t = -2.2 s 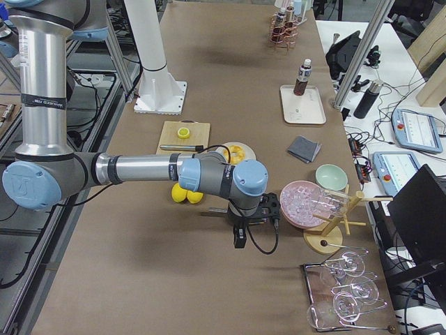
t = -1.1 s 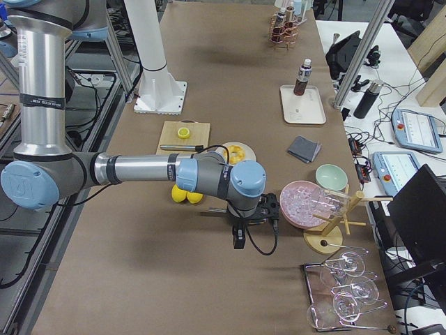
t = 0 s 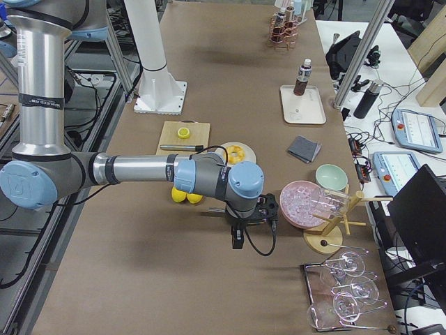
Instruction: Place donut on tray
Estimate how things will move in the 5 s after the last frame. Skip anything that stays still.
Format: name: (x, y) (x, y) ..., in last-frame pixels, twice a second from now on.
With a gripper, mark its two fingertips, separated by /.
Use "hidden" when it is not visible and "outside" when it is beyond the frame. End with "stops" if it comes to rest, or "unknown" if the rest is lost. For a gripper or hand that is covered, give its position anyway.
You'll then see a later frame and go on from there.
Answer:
white plate with yellow donut: (236, 159) (236, 159) (236, 159) (236, 159) (236, 159) (236, 159) (236, 159) (236, 159) (236, 158) (236, 155) (250, 142)
black robot gripper: (235, 248)/(240, 248) (236, 247)/(242, 247) (238, 242)/(244, 242) (240, 219)/(246, 219) (243, 196)/(248, 196) (241, 189)/(245, 189) (237, 187)/(242, 187) (236, 185)/(240, 185) (235, 182)/(239, 182) (234, 178)/(238, 178) (248, 164)/(252, 164)

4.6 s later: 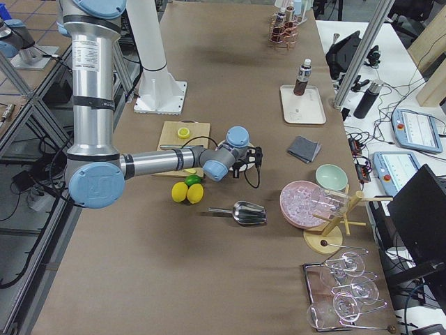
white plate with yellow donut: (236, 155) (255, 138) (274, 122) (292, 107) (296, 106) (301, 105) (304, 105) stops
black robot gripper: (234, 177)/(238, 177) (253, 160)/(256, 160) (272, 142)/(275, 142) (289, 126)/(293, 126) (295, 121)/(298, 121) (300, 116)/(304, 116) (302, 114)/(306, 114) (299, 114)/(303, 114) (296, 116)/(300, 116) (284, 138)/(288, 138) (267, 171)/(273, 171)

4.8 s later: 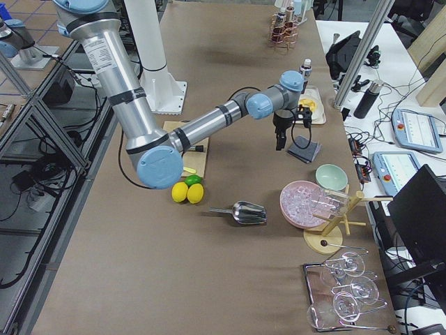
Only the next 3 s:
black robot gripper: (277, 149)/(282, 149) (257, 194)/(262, 194) (244, 227)/(250, 227) (242, 242)/(247, 242) (239, 256)/(245, 256) (241, 255)/(247, 255) (243, 253)/(249, 253)

